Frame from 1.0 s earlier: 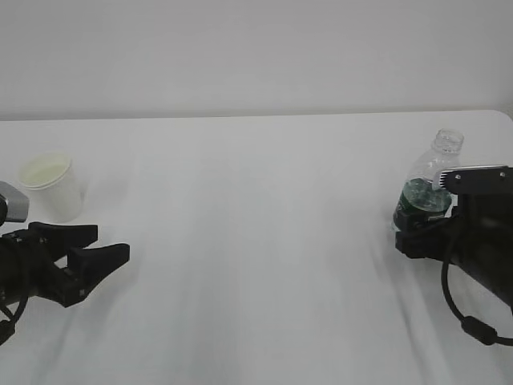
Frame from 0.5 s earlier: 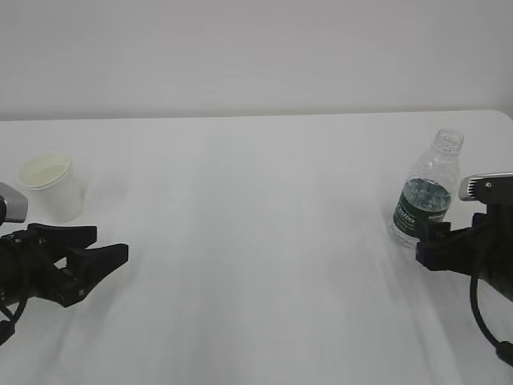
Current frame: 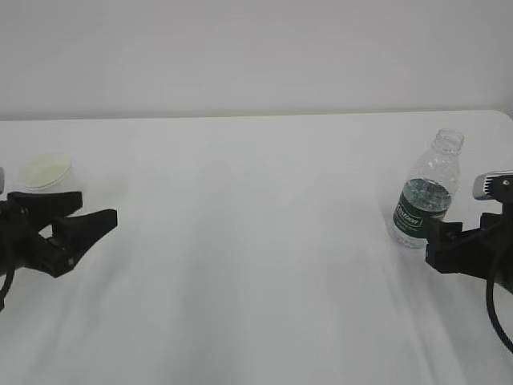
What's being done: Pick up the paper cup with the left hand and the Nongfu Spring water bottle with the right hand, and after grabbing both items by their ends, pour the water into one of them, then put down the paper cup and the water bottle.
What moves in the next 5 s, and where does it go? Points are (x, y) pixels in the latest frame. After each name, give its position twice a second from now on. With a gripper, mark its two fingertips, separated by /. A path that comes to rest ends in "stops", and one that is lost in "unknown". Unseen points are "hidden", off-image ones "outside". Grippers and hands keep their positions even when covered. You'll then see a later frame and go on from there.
robot's left gripper: (85, 202)/(113, 217) (36, 135)/(72, 150) outside/(13, 90) outside outside stops
robot's right gripper: (426, 228)/(476, 223) (435, 210)/(486, 205) (448, 188)/(501, 181) (460, 158)/outside (491, 149)/outside outside outside outside outside outside outside

